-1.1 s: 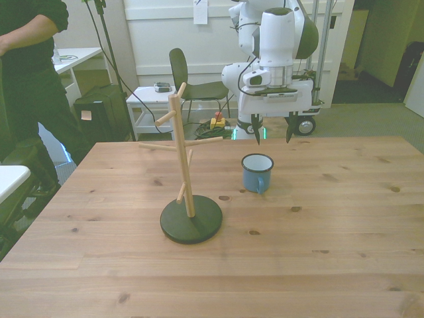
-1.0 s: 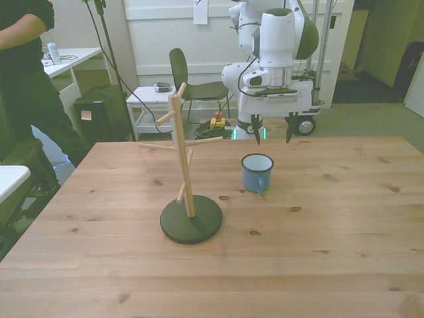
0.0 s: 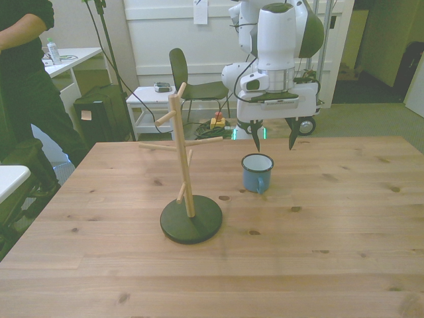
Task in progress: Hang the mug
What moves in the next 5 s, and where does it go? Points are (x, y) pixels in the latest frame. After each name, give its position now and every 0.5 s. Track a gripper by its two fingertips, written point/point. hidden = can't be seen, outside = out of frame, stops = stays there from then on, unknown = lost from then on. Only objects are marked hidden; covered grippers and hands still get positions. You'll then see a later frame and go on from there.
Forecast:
blue enamel mug: (257, 173) (257, 173) (257, 173) (256, 173) (255, 173) (254, 171) (250, 156) (242, 141) (232, 126) (226, 122) (220, 121)
robot gripper: (259, 151)/(290, 150) (257, 167)/(288, 166) (256, 173)/(286, 172) (260, 173)/(280, 172) (265, 172)/(274, 173) (268, 169)/(271, 170) (263, 156)/(267, 156) (255, 141)/(259, 142) (246, 125)/(250, 126) (240, 121)/(244, 121) (234, 120)/(238, 120)

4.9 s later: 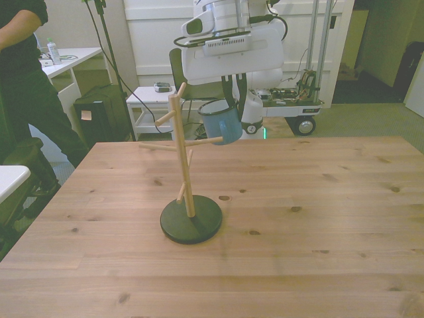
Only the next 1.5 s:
blue enamel mug: (221, 121) (214, 121) (210, 128) (208, 145)
robot gripper: (236, 120)/(240, 120) (228, 120)/(232, 120) (222, 123)/(226, 123) (214, 126)/(226, 124)

